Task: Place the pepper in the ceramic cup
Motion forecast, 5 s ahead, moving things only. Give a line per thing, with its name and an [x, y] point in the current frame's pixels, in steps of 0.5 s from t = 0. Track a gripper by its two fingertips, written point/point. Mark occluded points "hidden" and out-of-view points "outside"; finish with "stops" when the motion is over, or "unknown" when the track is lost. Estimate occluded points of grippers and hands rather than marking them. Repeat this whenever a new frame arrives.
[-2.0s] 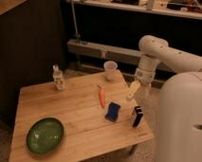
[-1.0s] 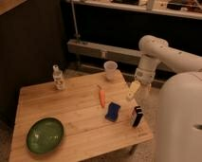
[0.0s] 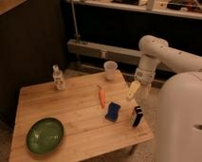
robot's right gripper: [143, 98]/[130, 102] [142, 96]/[128, 100] [139, 87]/[124, 92] [139, 85]/[124, 90] [134, 84]/[119, 88] [124, 84]/[108, 87] [125, 86]/[108, 88] [125, 84]/[108, 87] [113, 88]/[98, 91] [107, 88]/[91, 93] [107, 90]/[91, 95]

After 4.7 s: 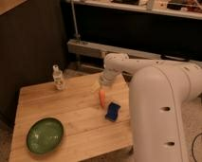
robot's right gripper: [107, 88]/[91, 93] [108, 92]/[92, 96] [111, 94]/[95, 96] [110, 93]/[95, 95] [110, 94]/[94, 95] [109, 94]/[94, 95] [107, 96]/[92, 97] [103, 98]/[95, 98] [101, 98]/[97, 98] [105, 97]/[94, 99] [105, 98]/[94, 99]

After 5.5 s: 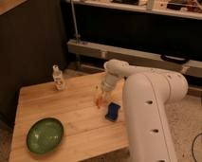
orange pepper: [99, 98] [100, 98] [100, 98] [100, 98] [100, 98] [99, 98] [99, 98] [98, 99] [97, 99] [97, 97] [99, 94]
robot's right gripper: [104, 97]/[93, 99] [103, 97]/[92, 98] [103, 97]/[92, 99] [102, 98]/[91, 99] [102, 98]/[91, 100] [103, 98]/[91, 100] [102, 98]/[91, 100] [100, 99]/[93, 101] [100, 100]/[93, 101] [100, 100]/[93, 101] [101, 94]/[98, 95]

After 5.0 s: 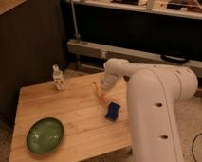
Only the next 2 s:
orange pepper: [99, 94] [104, 85] [108, 76] [112, 64] [112, 55]
robot's right gripper: [101, 94]/[98, 95] [105, 87]/[102, 87] [108, 81]/[105, 81] [112, 67]/[109, 68] [113, 58]/[110, 58]

